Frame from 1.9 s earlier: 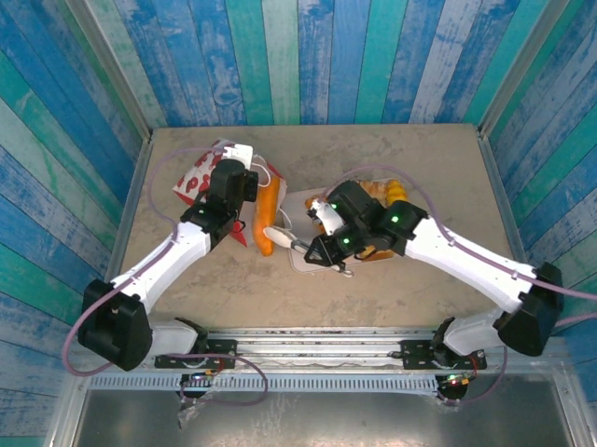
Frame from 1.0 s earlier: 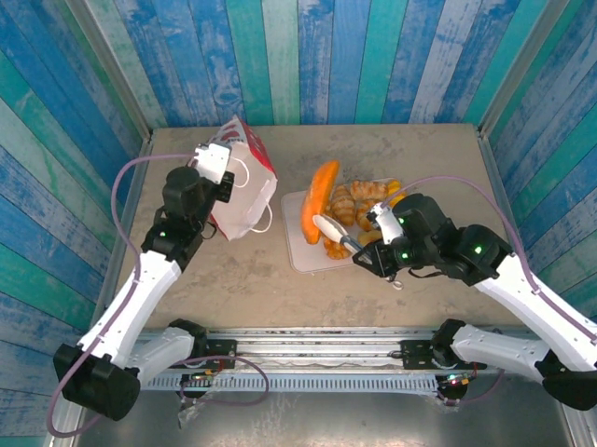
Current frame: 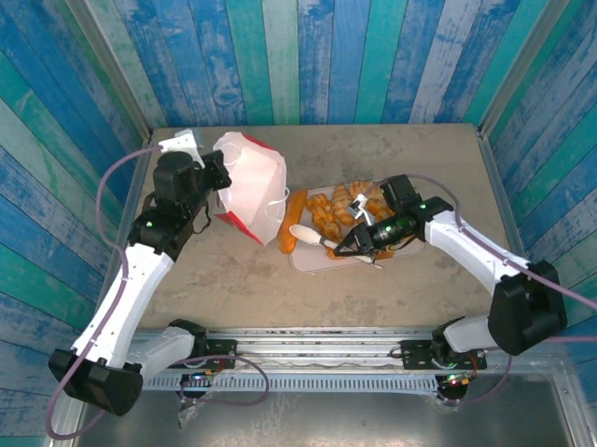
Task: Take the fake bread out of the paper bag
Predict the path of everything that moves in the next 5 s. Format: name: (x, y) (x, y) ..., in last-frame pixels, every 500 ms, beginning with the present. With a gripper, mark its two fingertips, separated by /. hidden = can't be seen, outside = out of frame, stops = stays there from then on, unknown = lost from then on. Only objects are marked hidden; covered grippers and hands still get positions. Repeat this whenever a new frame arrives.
long orange bread loaf: (292, 221) (284, 227) (294, 228) (304, 229) stops
white-tipped metal tongs: (332, 245) (325, 247) (334, 249) (344, 251) (351, 245) (351, 237) (337, 230) (334, 228) (332, 227) (329, 226) (329, 220)
robot's left gripper: (220, 153)/(221, 153) (207, 160)/(208, 159) (208, 160)/(209, 159) (209, 161)/(209, 160) (208, 162)/(209, 161) (210, 164)/(211, 164) (209, 168)/(211, 167) (208, 162)/(209, 161) (208, 157)/(211, 154) (208, 147)/(212, 145) (196, 150)/(221, 135)
robot's right gripper: (336, 253)/(340, 253) (329, 254)/(332, 255) (333, 251)/(337, 253) (345, 257)/(350, 260) (361, 255)/(371, 256) (351, 245)/(365, 242) (336, 239)/(351, 235) (331, 236)/(343, 232) (330, 235)/(338, 232) (327, 234)/(336, 231) (327, 230)/(339, 227)

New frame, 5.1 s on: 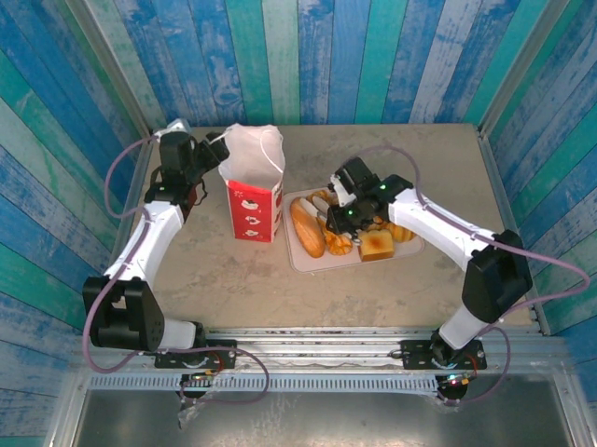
white-tipped metal tongs: (329, 219) (331, 215) (338, 210) (354, 203) (411, 195) (433, 203) (438, 212) stops
robot's left gripper: (196, 152)/(221, 137) (197, 165)/(222, 149) (201, 164)/(227, 149) (192, 156)/(219, 140) (177, 164)/(205, 149) (147, 188)/(175, 170) (132, 205)/(156, 181) (126, 217)/(147, 190) (134, 230)/(155, 203) (165, 228)/(192, 210) (171, 212)/(202, 201)
robot's right gripper: (328, 227)/(340, 224) (329, 223)/(342, 220) (332, 220)/(344, 217) (344, 216)/(356, 214) (403, 202)/(416, 203) (425, 209)/(440, 212) (427, 220)/(445, 224) (424, 218)/(455, 225) (442, 200)/(476, 211) (441, 202)/(473, 214) (433, 199)/(467, 207)

